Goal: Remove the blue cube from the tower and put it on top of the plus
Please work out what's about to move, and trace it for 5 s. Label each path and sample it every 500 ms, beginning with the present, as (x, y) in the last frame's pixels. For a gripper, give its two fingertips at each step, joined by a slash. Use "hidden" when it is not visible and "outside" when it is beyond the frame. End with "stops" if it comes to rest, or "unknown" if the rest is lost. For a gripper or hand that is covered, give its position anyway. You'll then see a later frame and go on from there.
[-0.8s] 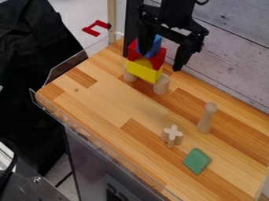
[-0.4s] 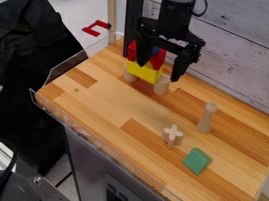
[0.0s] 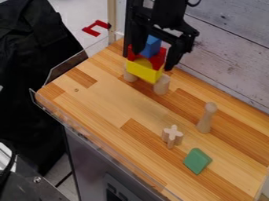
blue cube: (149, 44) (149, 44) (149, 44) (149, 44) (149, 44) (148, 44) (163, 48) (184, 80) (187, 98) (187, 107) (185, 115)
wooden pawn peg: (207, 118) (207, 118) (207, 118) (207, 118) (207, 118) (207, 118) (207, 118) (207, 118) (209, 118) (211, 119) (213, 119)
black robot gripper: (137, 53)/(168, 69) (125, 40)/(155, 55) (121, 33)/(149, 47) (127, 37)/(154, 49) (133, 41)/(157, 50) (135, 42)/(154, 51) (151, 45)/(171, 56) (172, 76)/(191, 89) (176, 94)/(194, 106) (175, 104)/(194, 116) (173, 112)/(192, 125)

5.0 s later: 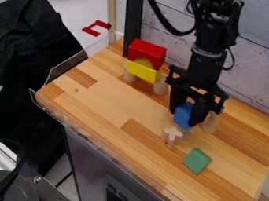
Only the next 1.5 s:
blue cube: (185, 115) (181, 120) (177, 124) (175, 125)
black robot gripper: (173, 112)/(192, 125) (169, 116)/(188, 130) (165, 120)/(184, 133) (157, 118)/(183, 135)

